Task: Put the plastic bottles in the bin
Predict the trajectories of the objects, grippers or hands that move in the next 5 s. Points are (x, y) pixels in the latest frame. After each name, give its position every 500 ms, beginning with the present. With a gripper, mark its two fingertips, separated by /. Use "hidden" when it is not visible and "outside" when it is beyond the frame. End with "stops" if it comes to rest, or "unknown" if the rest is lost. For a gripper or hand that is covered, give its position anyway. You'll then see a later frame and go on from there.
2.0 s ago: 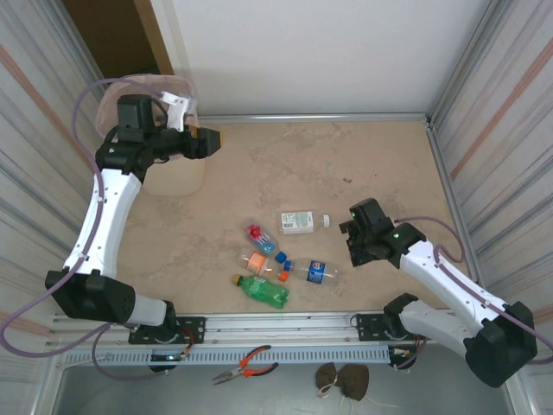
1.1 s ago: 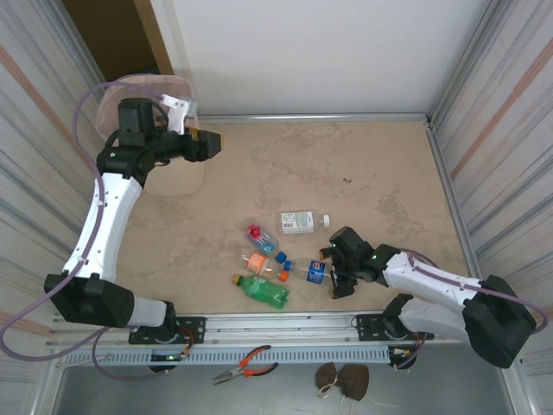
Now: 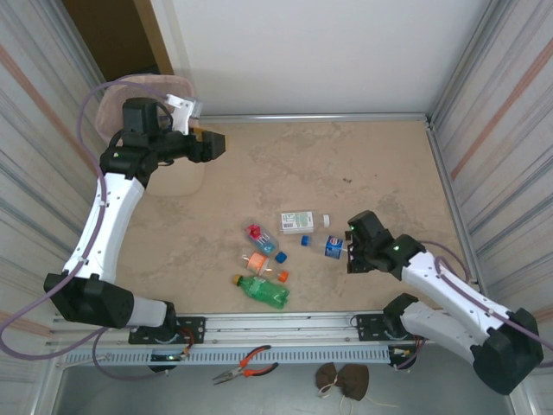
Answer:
clear Pepsi bottle with blue label: (329, 246) (334, 218) (321, 201) (312, 184) (310, 181) (267, 156) (222, 131) (188, 119) (163, 121) (144, 123) (154, 129)
robot's left gripper: (211, 134)/(228, 140) (242, 137)/(254, 150) (289, 165)/(292, 185) (313, 181)/(312, 203) (320, 181)/(319, 199) (317, 177)/(318, 194) (255, 139)/(264, 151) (155, 97)/(172, 100) (146, 109)/(163, 109) (144, 125)/(164, 124) (136, 113)/(159, 113)
robot's right gripper: (347, 241)/(348, 261) (347, 201)/(361, 213) (324, 186)/(340, 179) (315, 174)/(330, 162) (314, 171)/(329, 160) (315, 170)/(336, 156) (324, 166)/(348, 153) (325, 166)/(349, 153) (326, 167)/(350, 154) (323, 168)/(348, 160) (331, 169)/(352, 180)

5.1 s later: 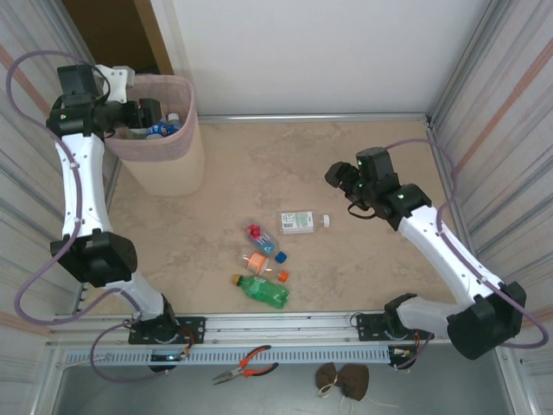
clear square bottle with white cap: (303, 222) (303, 222) (303, 222) (305, 218) (308, 214) (308, 196) (303, 175) (287, 181) (273, 174) (257, 152) (215, 121)
robot's left gripper: (134, 109)/(158, 109) (154, 119)/(176, 120) (171, 127)/(193, 130) (178, 132)/(199, 136) (185, 132)/(206, 137) (214, 134)/(230, 143) (253, 145)/(260, 164) (286, 165)/(282, 194) (292, 179)/(285, 202) (282, 173)/(278, 195) (219, 113)/(233, 126)
robot's right gripper: (332, 175)/(351, 189) (325, 210)/(334, 231) (318, 213)/(321, 232) (318, 213)/(320, 228) (321, 214)/(323, 225) (328, 176)/(334, 185) (311, 155)/(319, 153) (290, 168)/(294, 156) (287, 171)/(289, 157) (288, 173)/(295, 148) (308, 167)/(322, 140)

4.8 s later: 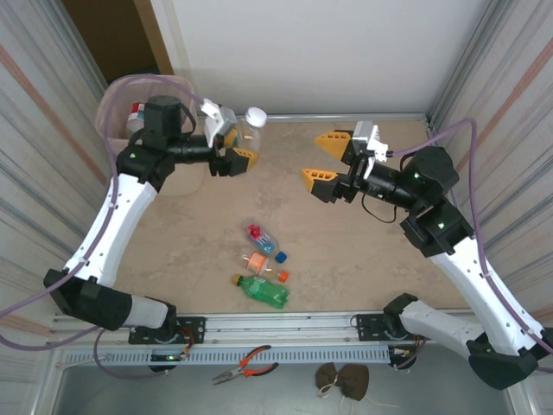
clear square bottle with white cap: (247, 138) (168, 96) (156, 93) (164, 91) (162, 104) stops
blue-capped bottle with red and blue label: (264, 241) (264, 241) (264, 241) (264, 241) (264, 241) (264, 241) (264, 241) (265, 240) (268, 238) (272, 235) (263, 217)
robot's left gripper: (249, 138)/(256, 157) (168, 101)/(184, 96) (147, 97)/(155, 78) (156, 101)/(161, 74) (146, 87)/(155, 61) (186, 107)/(208, 95) (220, 177)/(243, 173) (228, 230)/(250, 216) (248, 236)/(267, 223) (261, 234)/(275, 224) (263, 224)/(277, 214)
robot's right gripper: (304, 169)/(317, 141) (307, 167)/(322, 142) (308, 170)/(324, 146) (313, 170)/(330, 147) (314, 171)/(331, 148) (314, 173)/(331, 151) (312, 174)/(329, 152) (311, 176)/(328, 154) (315, 178)/(333, 157) (320, 180)/(338, 159) (322, 181)/(341, 161)

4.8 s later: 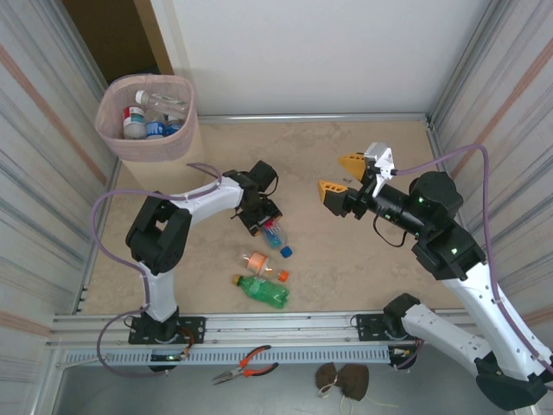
blue-capped bottle with red and blue label: (274, 233) (247, 191) (220, 149) (172, 115) (145, 101) (153, 114) (161, 124) stops
robot's left gripper: (262, 231)/(276, 221) (257, 201)/(271, 190) (212, 147)/(224, 133) (141, 104)/(149, 86) (121, 97)/(128, 77) (134, 113)/(144, 96) (150, 125)/(160, 108) (147, 126)/(161, 105) (153, 107)/(170, 93) (149, 91)/(169, 83) (152, 98)/(171, 92)

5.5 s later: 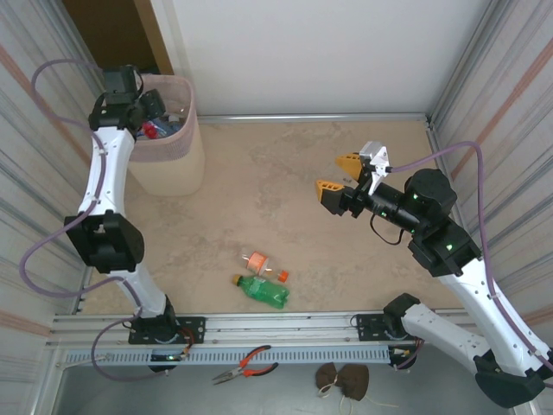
clear bottle with orange label and cap: (264, 266) (264, 266) (264, 266) (264, 266) (264, 266) (267, 263) (270, 258) (270, 245) (249, 187) (187, 110) (130, 99)
robot's left gripper: (136, 110)/(156, 103) (131, 129)/(151, 122) (170, 122)/(193, 121) (225, 194)/(245, 196) (225, 254)/(251, 240) (243, 259)/(263, 243) (252, 258)/(268, 244) (256, 245)/(270, 233) (237, 177)/(252, 172) (166, 85)/(187, 92) (107, 82)/(130, 86)

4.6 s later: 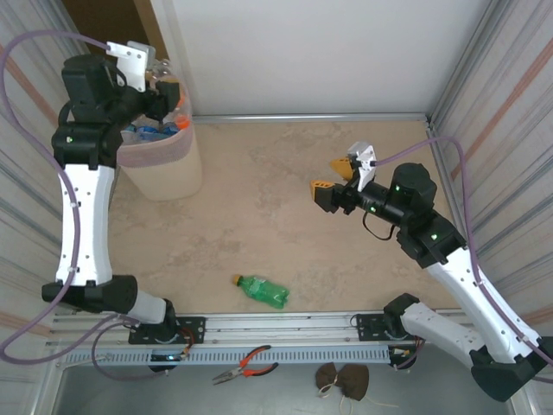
clear bottle with orange label and cap: (173, 94) (119, 100) (118, 114) (124, 130) (124, 128) (127, 129) (130, 130) (131, 130) hidden (130, 131) (130, 131)
robot's left gripper: (153, 77)/(175, 84) (100, 83)/(123, 87) (99, 94)/(122, 98) (111, 112)/(133, 117) (112, 107)/(142, 111) (116, 98)/(135, 101) (123, 107)/(137, 109) (131, 99)/(148, 101) (200, 131)/(214, 141) (253, 211)/(252, 242) (264, 261)/(254, 292)
robot's right gripper: (312, 181)/(331, 164) (308, 180)/(326, 163) (308, 181)/(326, 163) (308, 181)/(326, 164) (310, 182)/(327, 165) (313, 184)/(330, 166) (314, 184)/(331, 167) (315, 184)/(333, 167) (316, 187)/(334, 169) (320, 188)/(338, 171) (320, 190)/(339, 172)

